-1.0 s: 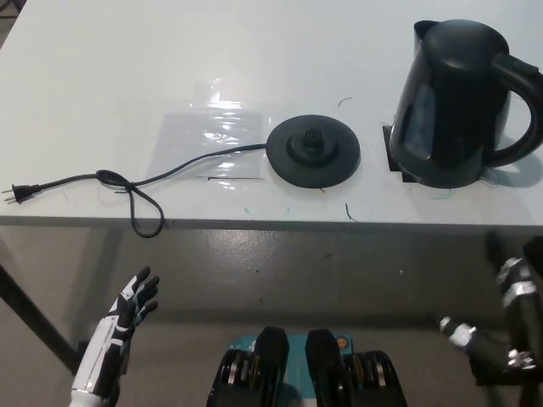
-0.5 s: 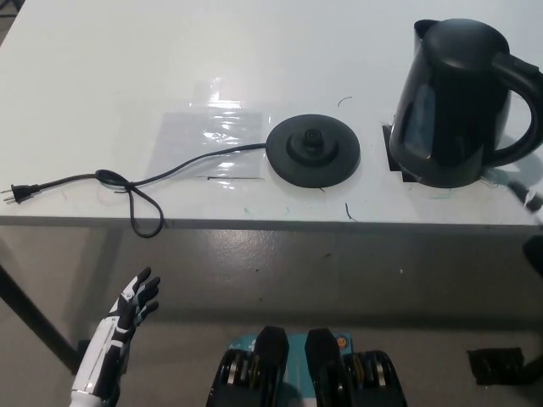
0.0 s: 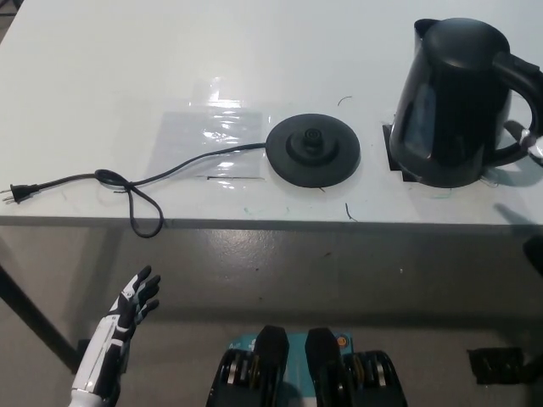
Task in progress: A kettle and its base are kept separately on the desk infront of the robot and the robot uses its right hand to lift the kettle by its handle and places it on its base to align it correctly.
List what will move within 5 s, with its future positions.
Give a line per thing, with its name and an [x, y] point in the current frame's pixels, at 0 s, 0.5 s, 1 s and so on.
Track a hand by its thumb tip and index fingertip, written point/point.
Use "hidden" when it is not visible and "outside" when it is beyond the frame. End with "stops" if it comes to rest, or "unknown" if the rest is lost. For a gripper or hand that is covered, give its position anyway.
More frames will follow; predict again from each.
black electric kettle: [458, 104] [458, 104] [458, 104] [462, 104] [475, 101] [474, 92] [459, 49] [398, 34] [324, 55] [309, 72] [316, 79]
left robot hand: [157, 303]/[149, 268] [156, 301]/[149, 266] [157, 298]/[149, 263] [157, 296]/[149, 261] [156, 292]/[148, 257] [156, 290]/[148, 255] stops
right robot hand: [507, 125]/[541, 72] [487, 115]/[541, 55] [485, 119]/[541, 55] [513, 101]/[541, 62] [538, 91]/[541, 51] [538, 82]/[541, 42] [534, 40]/[541, 7] [472, 19]/[487, 0] [376, 32]/[398, 0] [354, 46]/[374, 5] [362, 55]/[382, 13]

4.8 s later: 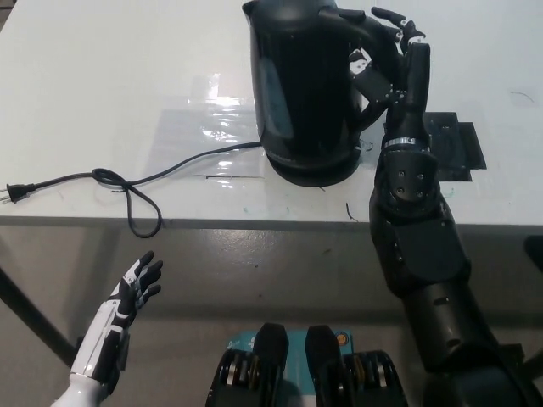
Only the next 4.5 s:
black electric kettle: [312, 77] [321, 82] [322, 84] [321, 89] [323, 97] stops
left robot hand: [159, 288]/[152, 254] [159, 288]/[152, 254] [159, 287]/[152, 252] [158, 286]/[151, 251] [158, 283]/[151, 248] [158, 282]/[151, 248] [158, 282]/[151, 247] [157, 282]/[150, 247] [157, 282]/[150, 247] [156, 277]/[150, 243]
right robot hand: [356, 52]/[373, 10] [371, 61]/[396, 18] [376, 67]/[400, 26] [379, 76]/[400, 36] [379, 92]/[405, 46] [353, 98]/[408, 32] [332, 98]/[384, 19] [414, 38]/[496, 5] outside [469, 305]/[541, 242]

